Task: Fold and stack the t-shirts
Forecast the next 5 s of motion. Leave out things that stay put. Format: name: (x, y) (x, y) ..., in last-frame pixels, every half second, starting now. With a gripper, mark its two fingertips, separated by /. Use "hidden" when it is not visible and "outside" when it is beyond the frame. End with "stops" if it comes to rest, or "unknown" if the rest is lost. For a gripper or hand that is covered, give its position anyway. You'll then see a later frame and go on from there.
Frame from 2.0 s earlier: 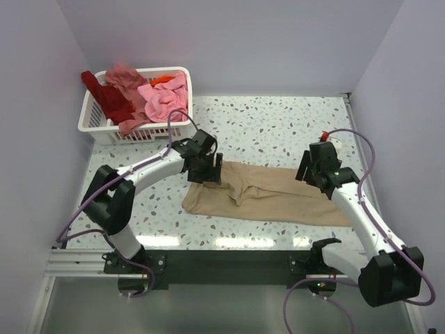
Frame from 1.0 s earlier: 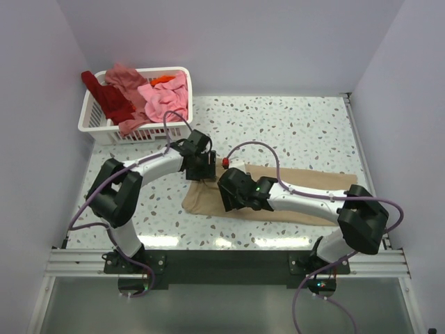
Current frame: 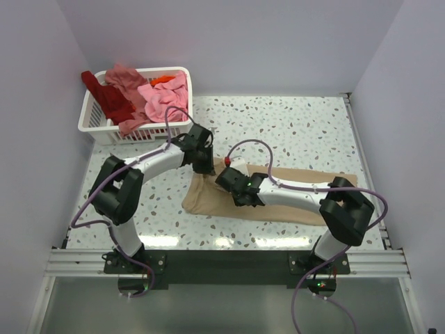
robot's left gripper: (213, 173)/(214, 173) (210, 163)/(225, 161) (217, 180)/(231, 182) (221, 185)/(233, 186) (222, 186)/(226, 187) (222, 188)/(227, 189) (221, 190)/(227, 191) (224, 190)/(224, 190) (225, 186)/(225, 186) (221, 189)/(221, 189) (210, 203)/(210, 203)
robot's right gripper: (243, 197)/(243, 197) (251, 184)/(251, 184) (253, 185)/(253, 185) (252, 187)/(253, 187) (255, 189)/(255, 189) (256, 189)/(257, 189) (256, 189)/(257, 189) (257, 188)/(257, 188) (259, 189)/(259, 189) (256, 193)/(256, 193) (252, 197)/(252, 197)

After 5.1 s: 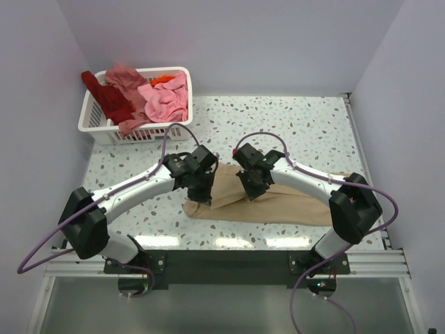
robot's left gripper: (210, 204)/(210, 204) (190, 186)/(206, 184) (206, 167)/(220, 166) (198, 177)/(210, 175) (190, 176)/(201, 174) (189, 167)/(202, 167) (218, 192)/(231, 197) (229, 205)/(238, 211) (226, 200)/(233, 204) (226, 205)/(231, 208) (226, 206)/(226, 206)
robot's right gripper: (251, 198)/(251, 198) (243, 206)/(255, 200) (259, 178)/(272, 178) (281, 185)/(294, 188) (287, 183)/(300, 187) (286, 178)/(299, 181) (267, 178)/(281, 179) (269, 186)/(282, 188) stops

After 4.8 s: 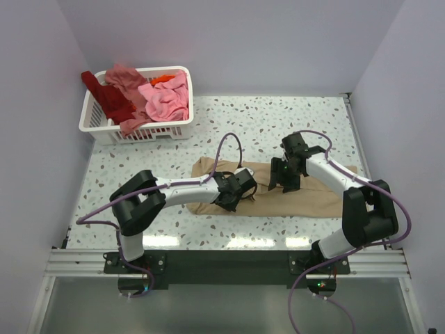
tan t-shirt: (272, 189) (272, 189) (272, 189) (272, 189) (274, 187) (281, 182) (285, 179) (283, 178) (281, 178) (267, 168) (260, 162)
robot's left gripper: (228, 206)/(228, 206) (220, 205)/(220, 205) (202, 206)/(217, 214) (202, 203)/(218, 208) (206, 195)/(220, 201) (212, 167)/(225, 172) (212, 145)/(226, 150) (225, 145)/(240, 147) (229, 150)/(243, 149) (221, 125)/(234, 121) (216, 118)/(230, 113)
robot's right gripper: (269, 189)/(282, 191) (270, 190)/(283, 192) (270, 190)/(283, 192) (283, 176)/(297, 179) (283, 184)/(296, 188) (284, 186)/(296, 190) (281, 193)/(294, 196) (283, 177)/(297, 179) (276, 179)/(289, 181) (258, 160)/(270, 163) (254, 157)/(268, 160)

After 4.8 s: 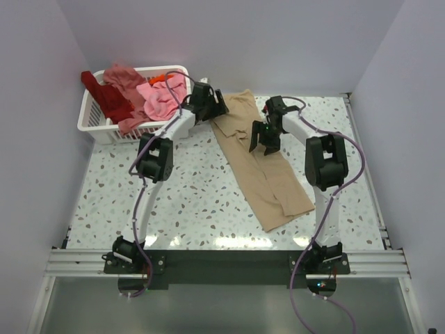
tan t-shirt: (260, 162) (259, 162) (258, 162) (246, 165) (237, 168) (237, 168) (237, 168) (237, 168) (237, 168) (237, 164) (236, 157)
robot's left gripper: (215, 116)/(228, 111) (227, 127)/(241, 125) (223, 145)/(242, 147) (196, 166)/(216, 169) (185, 197)/(205, 201) (200, 228)/(220, 233) (200, 229)/(216, 231) (201, 232)/(213, 233) (207, 235)/(212, 235) (211, 235)/(211, 235) (215, 208)/(215, 208)
robot's right gripper: (251, 151)/(265, 154) (266, 175)/(282, 177) (267, 199)/(284, 201) (244, 211)/(261, 211) (226, 216)/(244, 215) (262, 233)/(281, 235) (262, 230)/(277, 232) (259, 232)/(271, 233) (260, 233)/(265, 234) (261, 232)/(261, 232) (257, 205)/(257, 205)

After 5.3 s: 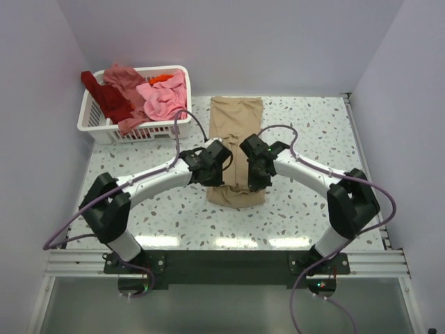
tan t-shirt: (236, 152) (236, 143) (238, 138) (238, 138) (238, 138) (238, 138) (238, 138) (238, 138) (237, 139) (237, 150) (239, 169)
robot's left gripper: (217, 184)/(217, 184) (213, 151)/(213, 151) (213, 139)/(213, 139) (205, 130)/(223, 127) (201, 156)/(219, 155) (201, 172)/(218, 172) (204, 176)/(217, 176) (209, 176)/(215, 176) (212, 178)/(212, 178) (212, 187)/(212, 187) (209, 203)/(209, 203)
robot's right gripper: (254, 190)/(254, 190) (256, 161)/(256, 161) (260, 141)/(260, 141) (255, 124)/(270, 129) (261, 154)/(276, 159) (261, 168)/(275, 172) (258, 172)/(271, 176) (260, 174)/(267, 176) (264, 175)/(264, 175) (268, 184)/(268, 184) (275, 193)/(276, 193)

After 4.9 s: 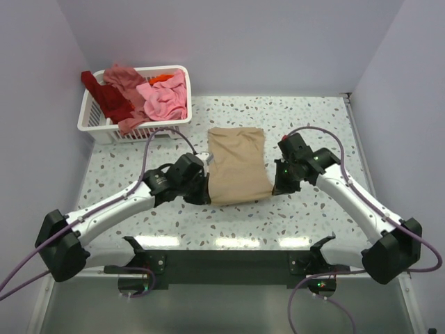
tan t-shirt: (238, 167) (240, 178) (243, 181) (243, 180) (242, 173) stops
robot's left gripper: (209, 202)/(209, 202) (210, 205)/(210, 205) (213, 204)/(213, 204) (210, 186)/(210, 186) (207, 159)/(209, 159) (196, 144)/(217, 142) (192, 173)/(213, 170) (205, 176)/(224, 173) (204, 180)/(221, 178) (212, 177)/(219, 176) (213, 176)/(222, 175)
robot's right gripper: (274, 193)/(274, 193) (282, 193)/(282, 193) (279, 181)/(279, 181) (271, 162)/(271, 162) (265, 139)/(267, 139) (260, 123)/(281, 127) (263, 151)/(282, 156) (260, 157)/(277, 162) (258, 162)/(274, 167) (244, 167)/(260, 170) (249, 172)/(251, 172)

